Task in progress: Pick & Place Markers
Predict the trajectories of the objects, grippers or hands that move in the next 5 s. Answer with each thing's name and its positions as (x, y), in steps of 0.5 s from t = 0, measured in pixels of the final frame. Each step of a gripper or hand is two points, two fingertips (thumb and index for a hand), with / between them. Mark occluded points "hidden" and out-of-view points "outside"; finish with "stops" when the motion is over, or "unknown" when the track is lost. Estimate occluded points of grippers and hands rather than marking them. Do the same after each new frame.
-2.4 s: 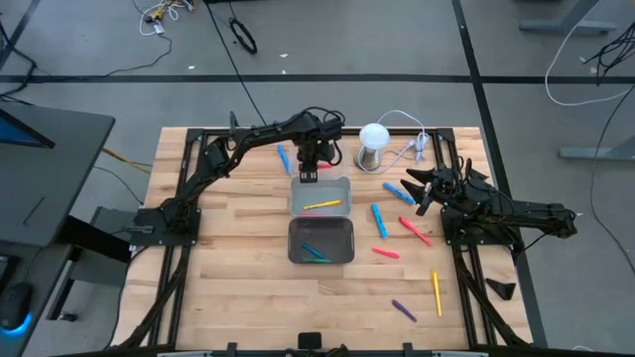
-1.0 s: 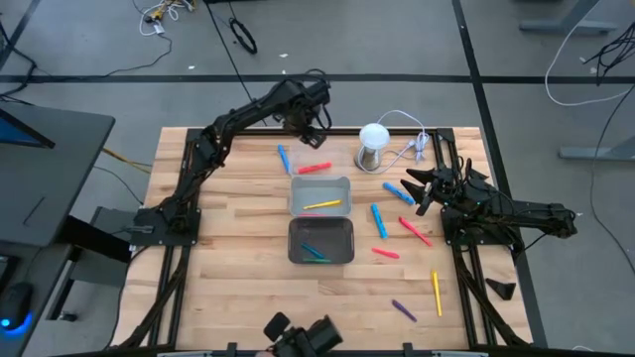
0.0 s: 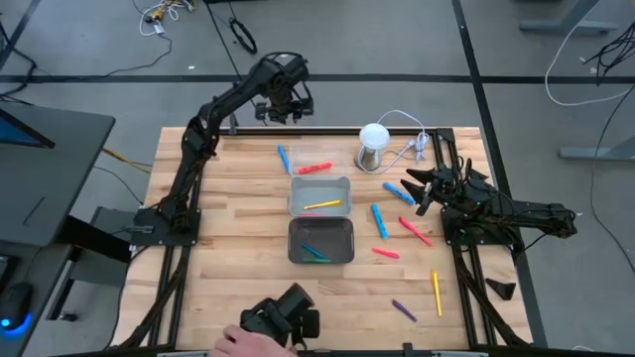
blue marker: (284, 159) (284, 159) (284, 159) (284, 159) (284, 159) (282, 159) (279, 159) (279, 160) (277, 163) (271, 164) (265, 161)
human hand: (294, 349)/(229, 327) (273, 353)/(220, 334) (233, 355)/(205, 351) (236, 355)/(210, 350) (249, 355)/(215, 347) (261, 355)/(217, 343) (268, 355)/(218, 340) (267, 355)/(219, 341) (250, 355)/(213, 347) outside outside
robot's left gripper: (286, 123)/(295, 122) (284, 127)/(294, 125) (278, 140)/(286, 137) (277, 150)/(285, 146) (276, 154)/(284, 150) (276, 156)/(283, 152) (274, 160)/(282, 156) (276, 162)/(284, 158) (276, 165)/(279, 164) (268, 161)/(271, 161) (268, 163)/(270, 163)

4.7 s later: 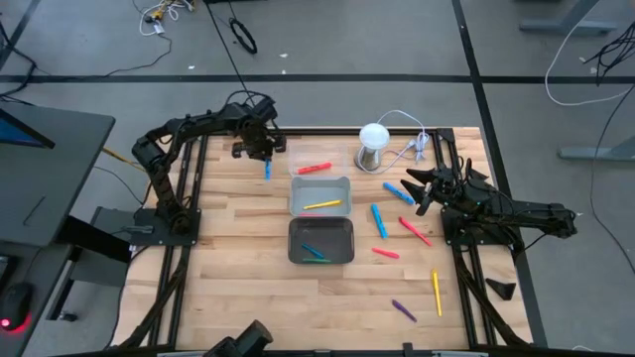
blue marker: (268, 164) (263, 159) (262, 154) (267, 153) (295, 152) (310, 153) (310, 158) (310, 161) (310, 158) stops
human hand: outside outside outside outside outside outside outside (310, 355)/(296, 346) (330, 348)/(296, 347) (346, 343)/(296, 347) outside
robot's left gripper: (268, 161)/(271, 161) (267, 158)/(270, 160) (270, 149)/(270, 152) (272, 153)/(271, 156) (299, 151)/(299, 154) (314, 153)/(314, 156) (318, 155)/(318, 158) (315, 160)/(315, 165) (314, 158)/(316, 167) (322, 135)/(325, 144) (333, 128)/(333, 129)

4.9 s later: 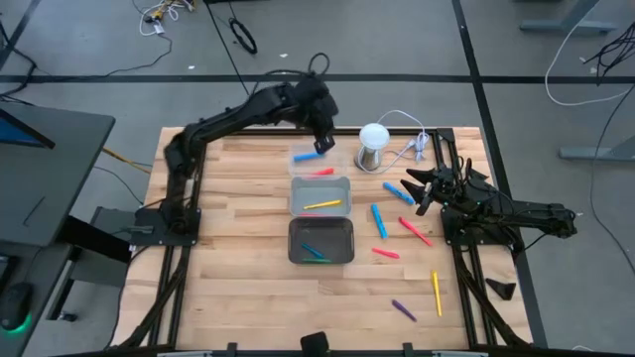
robot's left gripper: (334, 130)/(334, 130) (305, 138)/(305, 138) (267, 166)/(267, 166) (251, 179)/(251, 179) (244, 181)/(244, 181) (245, 187)/(245, 188) (244, 178)/(244, 178) stops

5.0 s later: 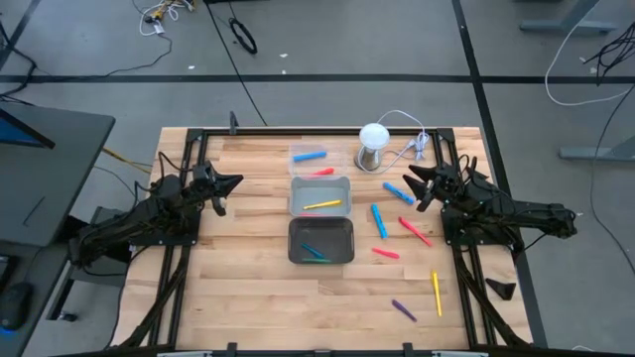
robot's right gripper: (403, 175)/(408, 166) (403, 169)/(410, 161) (389, 185)/(396, 182) (384, 212)/(393, 208) (394, 238)/(405, 231) (411, 275)/(421, 266) (424, 303)/(432, 289) (425, 311)/(434, 297) (417, 322)/(425, 308) (407, 322)/(415, 308) (404, 323)/(411, 309)

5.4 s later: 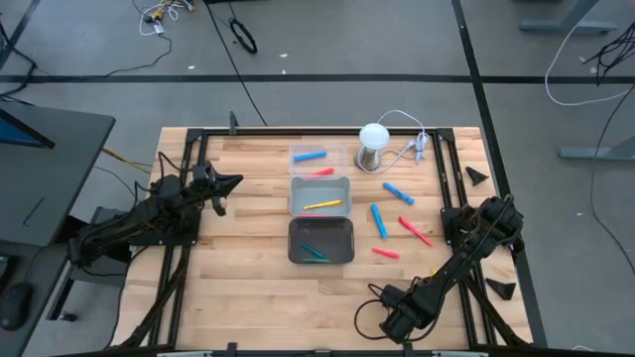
robot's right gripper: (404, 322)/(410, 310) (407, 316)/(408, 313) (410, 297)/(411, 295) (424, 284)/(424, 281) (417, 269)/(418, 266) (383, 249)/(383, 246) (345, 241)/(346, 238) (335, 239)/(336, 236) (331, 243)/(331, 241) (328, 248)/(328, 246) (326, 251)/(327, 246)

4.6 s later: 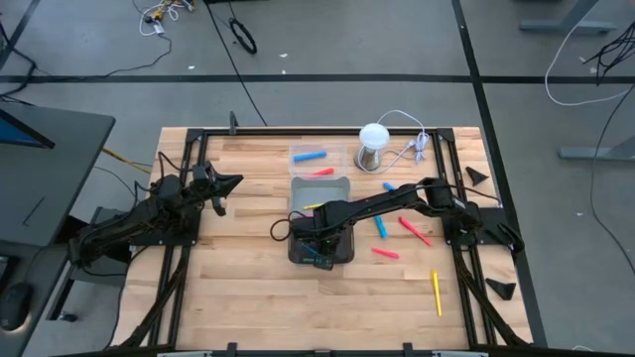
robot's right gripper: (326, 249)/(326, 247) (326, 252)/(327, 245) (326, 253)/(328, 243) (331, 251)/(333, 241) (340, 249)/(343, 239) (350, 250)/(353, 240) (375, 248)/(378, 238) (384, 248)/(386, 238) (382, 250)/(385, 241) (382, 256)/(384, 246) (381, 258)/(384, 249)

